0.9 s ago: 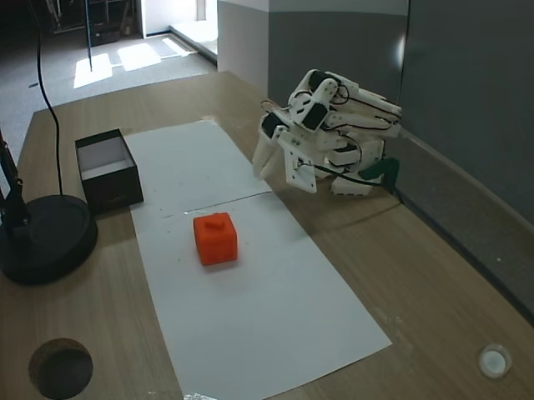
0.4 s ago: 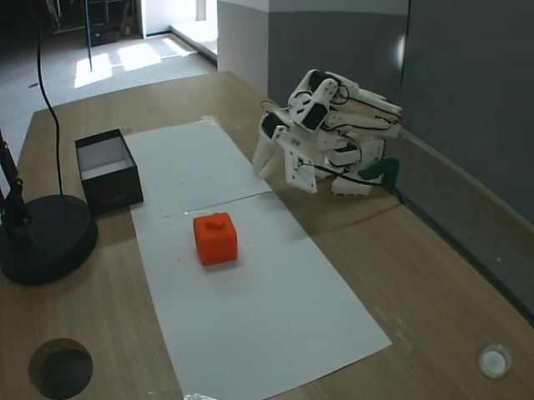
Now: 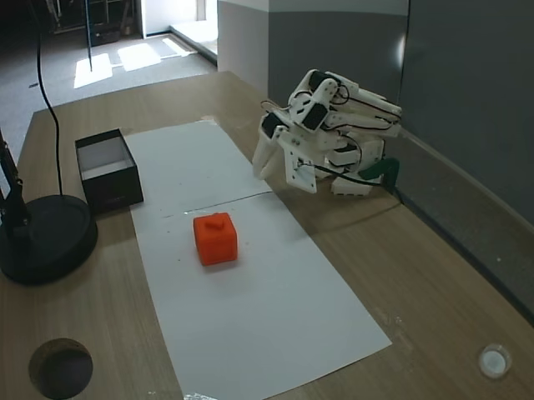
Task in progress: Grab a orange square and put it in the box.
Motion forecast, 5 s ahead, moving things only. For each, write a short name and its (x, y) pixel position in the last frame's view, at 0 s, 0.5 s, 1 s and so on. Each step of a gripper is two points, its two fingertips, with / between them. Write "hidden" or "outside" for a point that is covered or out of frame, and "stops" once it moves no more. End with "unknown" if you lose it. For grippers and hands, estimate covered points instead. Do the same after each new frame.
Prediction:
orange cube: (215, 239) (215, 239) (215, 239) (215, 239) (215, 238) (212, 234) (193, 205) (160, 190) (153, 190) (153, 192) (149, 178)
white robot gripper: (256, 176)/(262, 178) (244, 170)/(248, 173) (224, 133)/(249, 157) (214, 199)/(252, 190) (204, 237)/(239, 218) (208, 241)/(230, 227) (191, 212)/(209, 203) (141, 126)/(159, 122) (128, 133)/(151, 128) (126, 165)/(155, 159) (125, 168)/(156, 161)

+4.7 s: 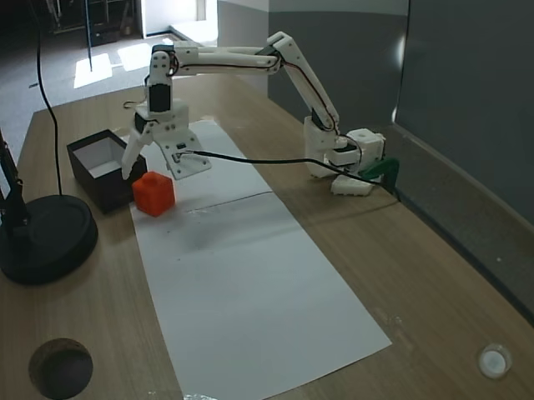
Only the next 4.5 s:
orange cube: (154, 193) (145, 168) (137, 143) (123, 141) (109, 139) (115, 171) (117, 179) stops
white robot gripper: (125, 178)/(157, 171) (125, 161)/(156, 154) (124, 144)/(154, 137) (109, 140)/(139, 137) (94, 135)/(123, 137) (99, 132)/(125, 134) (152, 49)/(164, 53) (217, 43)/(222, 48) (270, 59)/(272, 66) (265, 77)/(266, 83)

